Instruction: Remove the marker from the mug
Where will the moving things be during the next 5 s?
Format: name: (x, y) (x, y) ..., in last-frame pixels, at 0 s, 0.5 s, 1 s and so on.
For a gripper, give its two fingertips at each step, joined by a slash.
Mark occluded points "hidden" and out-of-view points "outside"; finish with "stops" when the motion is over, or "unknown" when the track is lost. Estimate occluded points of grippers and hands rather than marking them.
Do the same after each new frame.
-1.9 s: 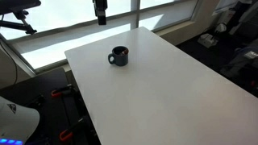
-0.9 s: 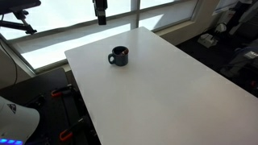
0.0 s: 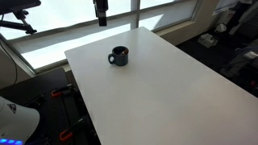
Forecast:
gripper: (104, 25)/(100, 17) (120, 29)/(112, 20) (122, 30)/(115, 21) (130, 30)/(120, 22) (135, 27)/(124, 20) (135, 28)/(124, 21) (133, 29)/(121, 22) (133, 30)/(121, 23) (134, 38)/(122, 31) (134, 38)/(123, 31) (135, 42)/(124, 35)

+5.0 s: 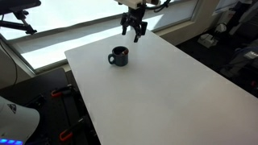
gripper: (135, 42)/(124, 35) (135, 42)/(124, 35) (134, 45)/(123, 38) (133, 44)/(122, 38) (132, 49)/(122, 42) (131, 51)/(121, 44) (131, 52)/(121, 45) (129, 53)/(122, 48) (127, 52)/(125, 50) (126, 50)/(125, 49) (126, 50)/(125, 49)

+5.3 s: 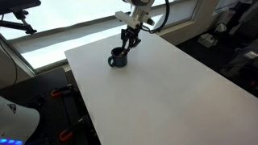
red and white marker: (121, 56) (121, 56) (120, 56) (120, 56) (126, 52) (133, 47) (139, 44) (137, 48) (135, 54) (135, 58) (135, 63)
gripper: (127, 51)/(123, 48) (129, 53)/(121, 47) (127, 52)/(124, 50) (126, 52)/(125, 50) (131, 48)/(129, 47) (138, 40)/(136, 38) (148, 35)/(145, 33) (146, 40)/(144, 39) (143, 48)/(141, 46) (142, 54)/(141, 52) (142, 59)/(141, 57)

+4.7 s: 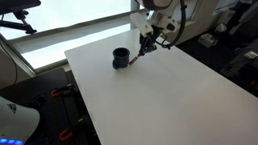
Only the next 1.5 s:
red and white marker: (135, 60) (135, 65) (133, 68) (131, 70)
gripper: (142, 55)/(141, 53) (143, 61)/(142, 59) (141, 70)/(140, 68) (142, 70)/(140, 66)

